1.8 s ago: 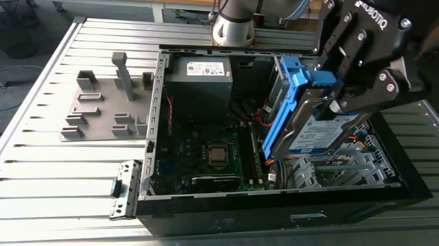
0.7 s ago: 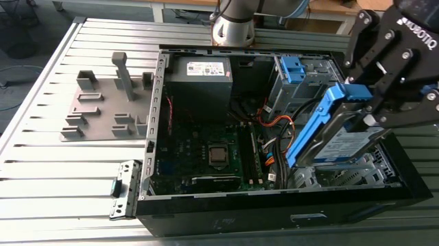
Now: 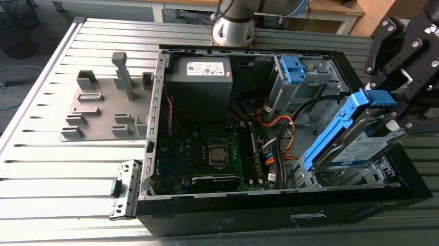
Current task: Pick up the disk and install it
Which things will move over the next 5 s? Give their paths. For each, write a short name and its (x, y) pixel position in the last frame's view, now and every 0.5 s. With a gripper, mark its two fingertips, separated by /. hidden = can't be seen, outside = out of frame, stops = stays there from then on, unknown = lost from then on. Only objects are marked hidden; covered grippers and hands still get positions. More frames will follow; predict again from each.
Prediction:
hard disk in blue caddy: (361, 134) (372, 136) (380, 137) (383, 137) (384, 137) (382, 138) (377, 138) (372, 137) (369, 134) (365, 133) (363, 133)
gripper: (364, 113)/(374, 132) (378, 115)/(389, 134) (389, 116)/(401, 134) (390, 116)/(402, 135) (390, 116)/(402, 135) (388, 117)/(400, 135) (383, 118)/(394, 137) (379, 118)/(390, 136) (376, 114)/(386, 131) (373, 112)/(383, 129) (370, 113)/(380, 131)

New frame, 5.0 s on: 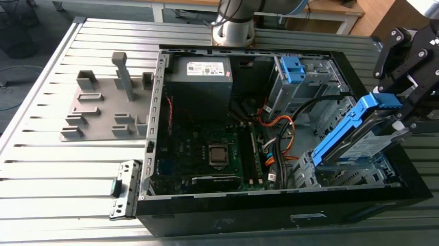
hard disk in blue caddy: (363, 133) (360, 132) (359, 132) (357, 134) (355, 136) (353, 138) (350, 140) (346, 145) (341, 153) (334, 164) (333, 166)
gripper: (370, 113)/(380, 131) (368, 112)/(378, 129) (367, 113)/(376, 130) (367, 115)/(375, 132) (363, 119)/(371, 136) (360, 122)/(368, 139) (359, 124)/(366, 140) (359, 124)/(366, 140) (358, 120)/(368, 143) (358, 120)/(369, 144) (359, 125)/(366, 139)

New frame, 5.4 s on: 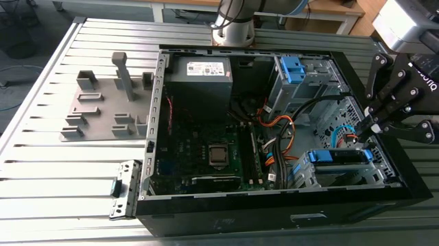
gripper: (361, 130)/(363, 134) (362, 132)/(362, 132) (363, 133)/(363, 133) (367, 136)/(367, 136) (371, 138)/(371, 138) (376, 138)/(376, 139) (380, 139)/(380, 139) (382, 138)/(382, 138) (382, 138)/(383, 138) (382, 138)/(383, 138) (381, 135)/(384, 142)

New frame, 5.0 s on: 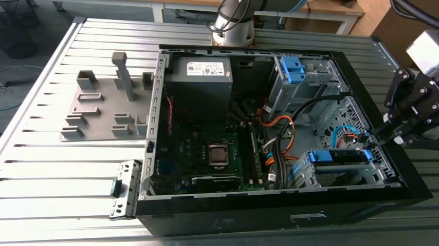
gripper: (381, 135)/(384, 142) (378, 130)/(387, 147) (375, 131)/(384, 148) (370, 130)/(378, 147) (366, 131)/(374, 148) (364, 134)/(372, 150) (364, 134)/(372, 150) (365, 137)/(370, 148) (366, 140)/(368, 144) stops

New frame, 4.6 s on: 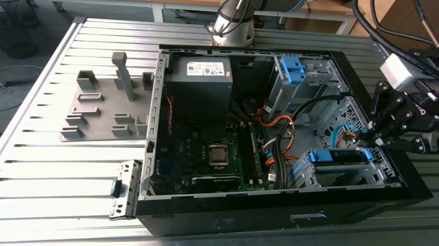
gripper: (366, 140)/(368, 144) (364, 140)/(365, 143) (360, 141)/(361, 144) (359, 143)/(361, 147) (359, 144)/(360, 148) (358, 145)/(359, 148) (357, 146)/(359, 150) (358, 148)/(359, 151) stops

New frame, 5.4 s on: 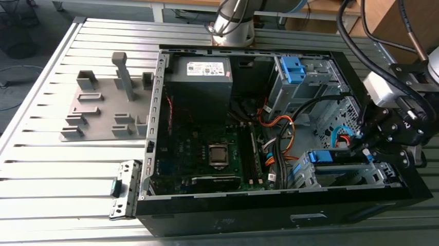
gripper: (355, 150)/(356, 154) (354, 151)/(356, 154) (354, 151)/(356, 154) (353, 149)/(356, 157) (355, 147)/(358, 155) (357, 145)/(360, 153) (361, 148)/(361, 148) (364, 147)/(365, 147) (371, 141)/(371, 142) (376, 137)/(376, 137) (376, 137)/(376, 137)

